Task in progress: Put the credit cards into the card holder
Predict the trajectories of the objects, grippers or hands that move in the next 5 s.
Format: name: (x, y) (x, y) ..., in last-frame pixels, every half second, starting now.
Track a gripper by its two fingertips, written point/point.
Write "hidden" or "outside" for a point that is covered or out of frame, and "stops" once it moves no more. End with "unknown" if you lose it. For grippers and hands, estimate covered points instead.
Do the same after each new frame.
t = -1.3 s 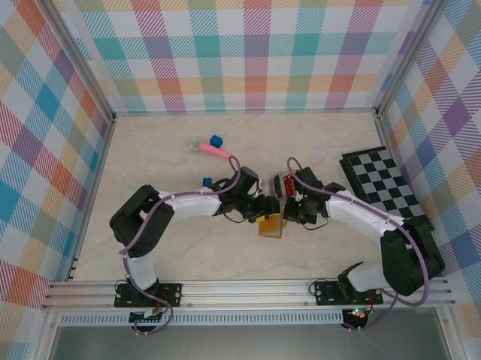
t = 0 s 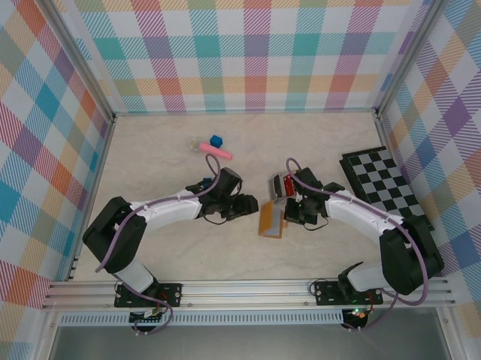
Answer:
robot's left gripper: (244, 213)/(256, 210) (252, 221)/(265, 218) (254, 222)/(267, 220) (253, 223)/(268, 221) (254, 222)/(270, 223) (255, 222)/(269, 223) (260, 223)/(269, 222) stops
robot's right gripper: (289, 219)/(289, 219) (288, 217)/(289, 217) (288, 217)/(288, 217) (287, 217)/(287, 217) (285, 217)/(285, 217) (278, 219)/(278, 219) stops

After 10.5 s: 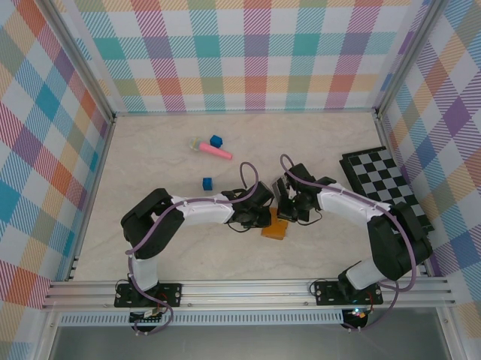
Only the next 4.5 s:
robot's left gripper: (264, 223)/(267, 223) (264, 223)/(267, 223) (264, 223)/(267, 223) (264, 223)/(267, 223) (251, 219)/(260, 219) (187, 193)/(213, 187) (133, 190)/(158, 177) (145, 184)/(170, 178) (150, 182)/(175, 178) (151, 180)/(177, 178)
robot's right gripper: (280, 218)/(280, 218) (280, 219)/(280, 219) (279, 221)/(279, 221) (278, 221)/(278, 221) (294, 187)/(312, 192) (325, 195)/(346, 197) (324, 173)/(345, 175) (319, 172)/(344, 173) stops

